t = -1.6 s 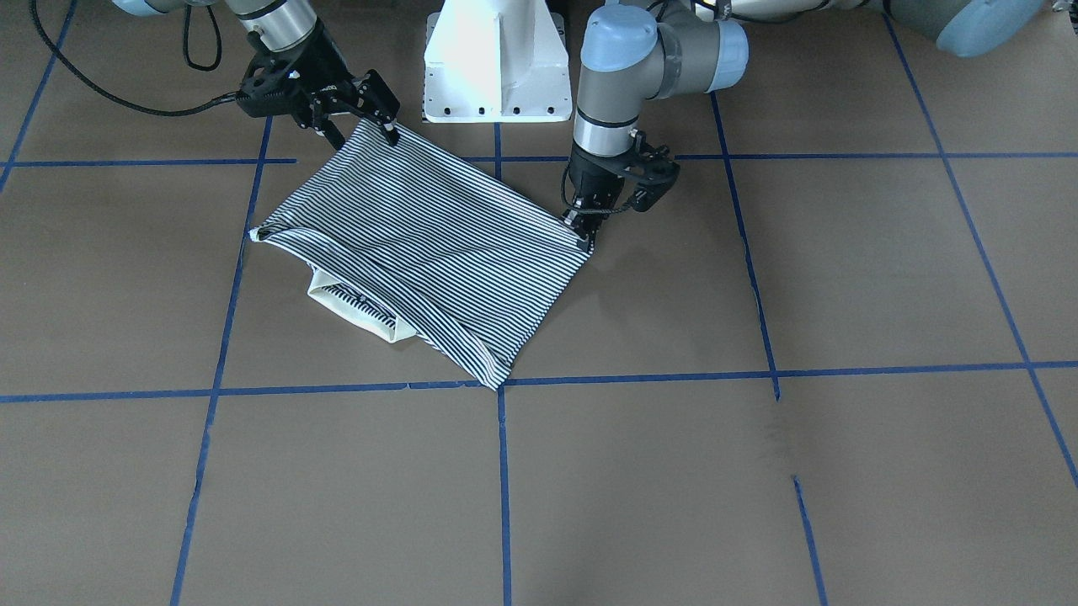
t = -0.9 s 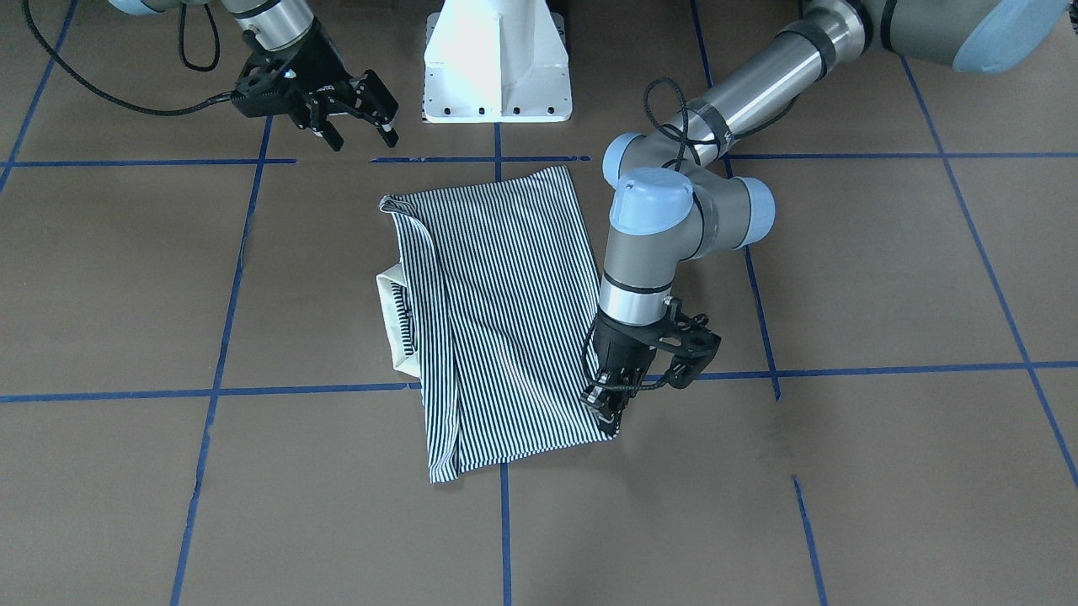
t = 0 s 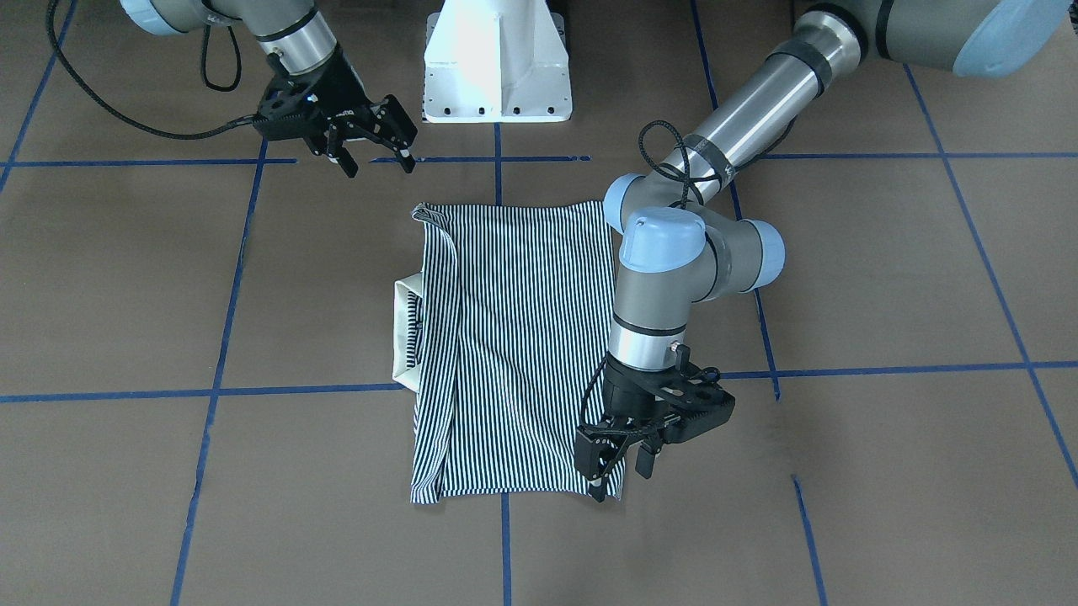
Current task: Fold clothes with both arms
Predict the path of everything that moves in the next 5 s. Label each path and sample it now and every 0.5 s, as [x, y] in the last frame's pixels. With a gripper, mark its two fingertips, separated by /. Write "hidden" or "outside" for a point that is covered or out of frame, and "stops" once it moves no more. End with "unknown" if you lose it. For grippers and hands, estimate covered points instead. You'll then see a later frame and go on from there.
robot's left gripper: [638, 479]/[601, 497] [671, 395]/[613, 416] [694, 347]/[635, 362] stops
robot's right gripper: [411, 171]/[358, 176] [439, 217]/[380, 223] [462, 246]/[405, 253] [451, 241]/[397, 248] [443, 240]/[389, 248] [424, 250]/[368, 258] [392, 245]/[334, 256] [437, 223]/[380, 238] [453, 216]/[413, 228] [444, 224]/[425, 230] [434, 227]/[431, 228]

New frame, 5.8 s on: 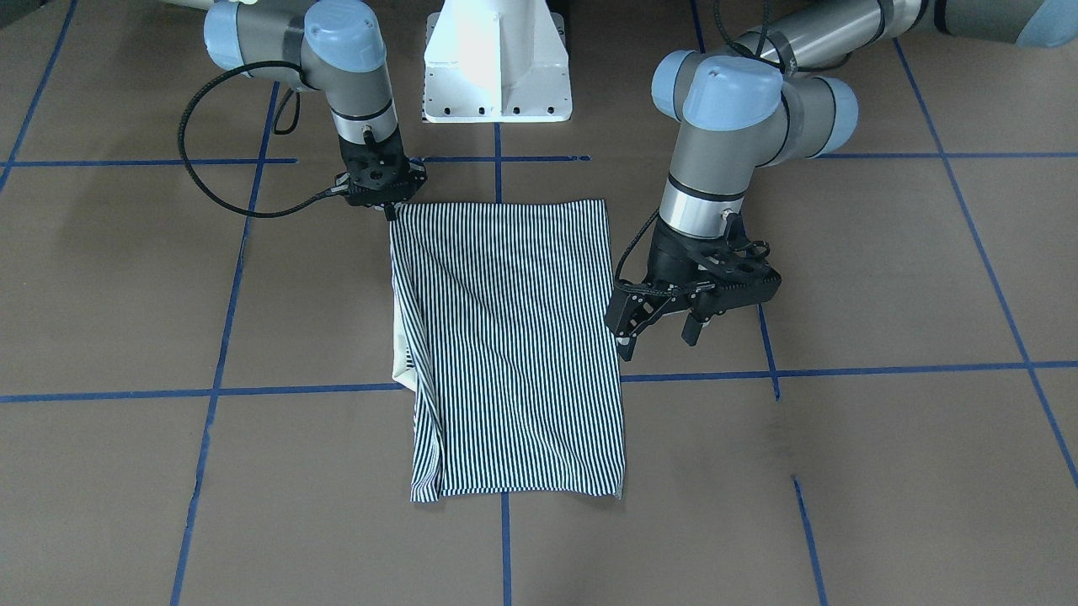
robot's left gripper: [686, 344]/[626, 357] [687, 345]/[627, 358] [685, 343]/[625, 356] [682, 340]/[621, 351] [683, 340]/[622, 350] [683, 339]/[622, 350] [678, 334]/[616, 344] [654, 299]/[593, 305] [647, 286]/[585, 289] stops
robot's right gripper: [393, 218]/[393, 218] [390, 220]/[371, 222] [423, 279]/[364, 285] [430, 336]/[369, 346] [419, 345]/[358, 355] [364, 371]/[300, 384] [371, 384]/[302, 402] [415, 381]/[346, 400] [420, 421]/[355, 440] [412, 425]/[349, 443] [394, 438]/[329, 460]

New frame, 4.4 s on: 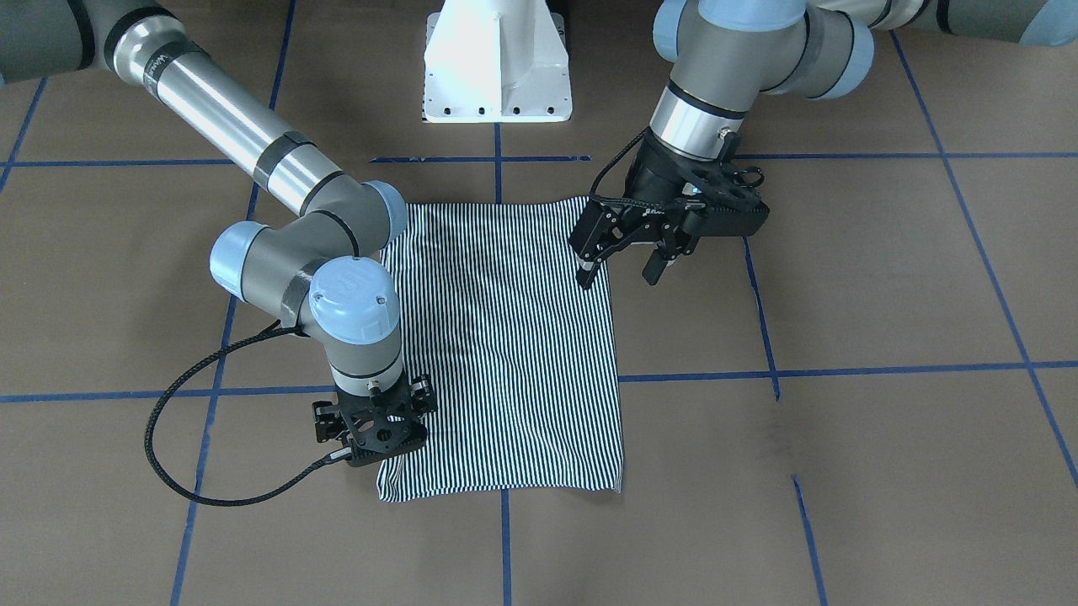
robot's left gripper: [646, 283]/[584, 286] [645, 282]/[584, 285] [645, 282]/[583, 285] [648, 259]/[595, 269] [623, 201]/[582, 224] [609, 195]/[573, 222] [607, 197]/[574, 223] [604, 196]/[573, 219] [594, 205]/[580, 216] [585, 207]/[584, 208] [583, 200]/[582, 200]
robot's right gripper: [413, 425]/[349, 443] [401, 433]/[337, 453] [377, 447]/[311, 469] [387, 411]/[318, 433] [382, 328]/[315, 333] [391, 296]/[328, 303] [396, 292]/[333, 299] [397, 291]/[335, 298] [397, 292]/[335, 298] [396, 289]/[333, 294] [420, 254]/[362, 247]

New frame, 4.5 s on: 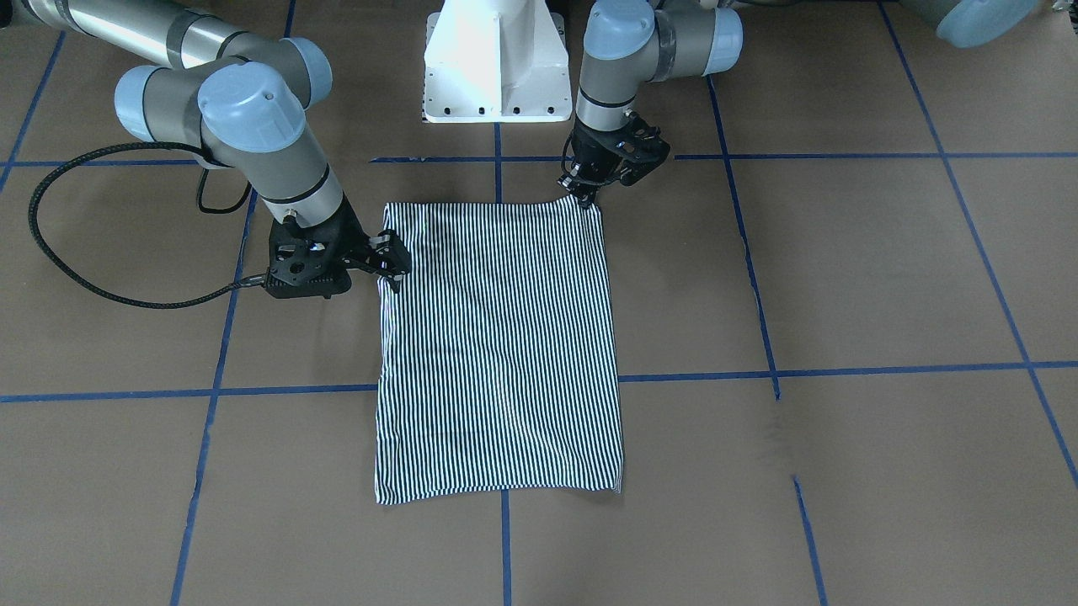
robot's right gripper: [396, 289]/[333, 294] [421, 253]/[363, 246] [447, 230]/[405, 202] [450, 223]/[412, 190] [445, 237]/[408, 204] [448, 238]/[411, 206] [443, 237]/[406, 204] [441, 236]/[407, 205] [441, 233]/[411, 207] [442, 231]/[416, 207] [440, 226]/[424, 212]

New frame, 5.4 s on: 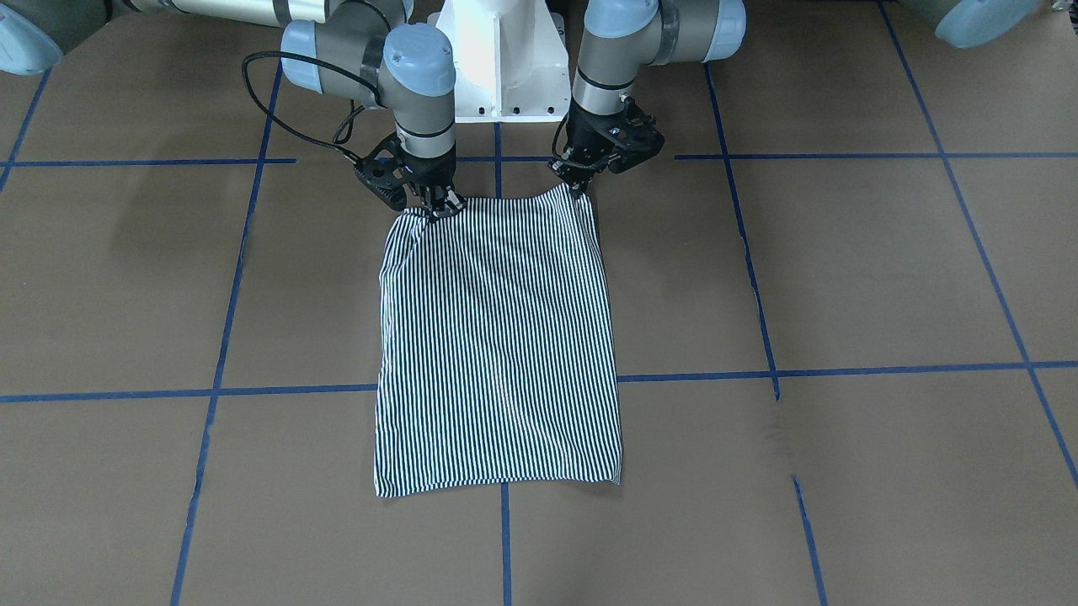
striped shirt: [497, 343] [503, 321] [509, 299] [513, 284] [517, 294] [520, 309] [523, 325] stops
robot's left gripper: [576, 197]/[575, 197] [576, 194]/[575, 194] [564, 144]/[563, 144] [567, 128]/[566, 128] [589, 170]/[588, 171] [605, 235]/[604, 235] [611, 263]/[610, 264] [641, 351]/[626, 361] [688, 402]/[644, 431] [686, 389]/[638, 417] [693, 385]/[645, 411]
robot's right gripper: [435, 219]/[435, 218] [439, 216]/[438, 215] [435, 185]/[434, 185] [443, 170]/[442, 169] [440, 210]/[439, 210] [470, 295]/[469, 294] [474, 347]/[473, 346] [475, 388]/[466, 382] [476, 447]/[430, 413] [496, 383]/[440, 359] [502, 270]/[446, 259]

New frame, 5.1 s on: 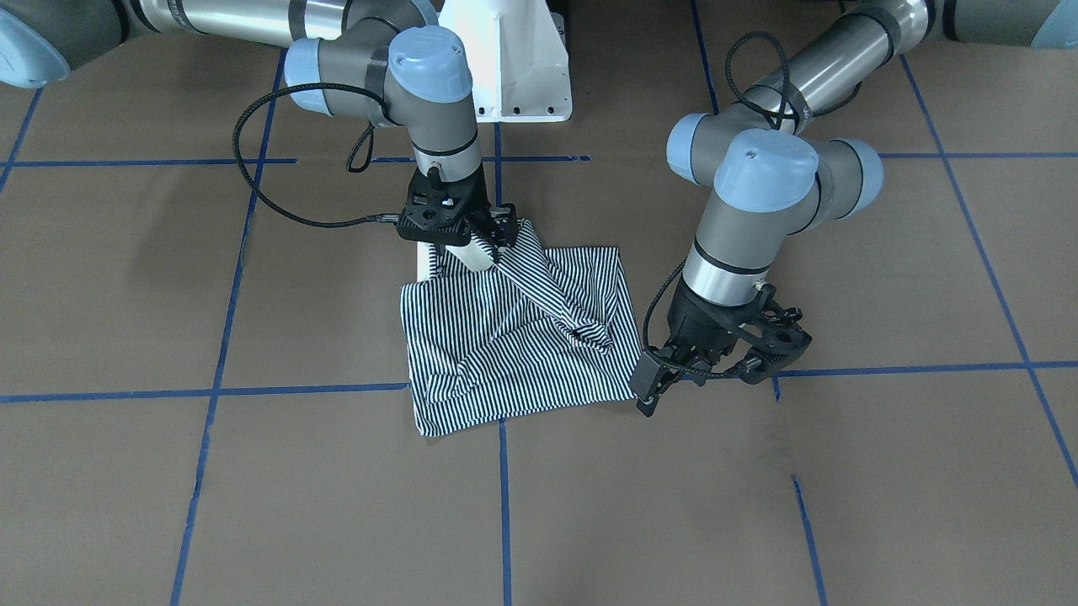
robot's left gripper: [694, 384]/[645, 411] [695, 383]/[646, 410] [701, 383]/[653, 409] [701, 383]/[654, 409] [702, 383]/[655, 409] [700, 384]/[653, 409] [704, 386]/[656, 412] [701, 386]/[654, 412] [665, 376]/[626, 395] [627, 357]/[596, 371] [629, 359]/[601, 372]
robot's right gripper: [499, 260]/[444, 253] [500, 243]/[455, 254] [510, 233]/[472, 252] [498, 238]/[473, 251] [489, 244]/[479, 249] [485, 246]/[484, 246] [485, 253]/[485, 254] [483, 269]/[482, 269] [479, 286]/[479, 286] [482, 296]/[481, 296] [481, 297]/[480, 297]

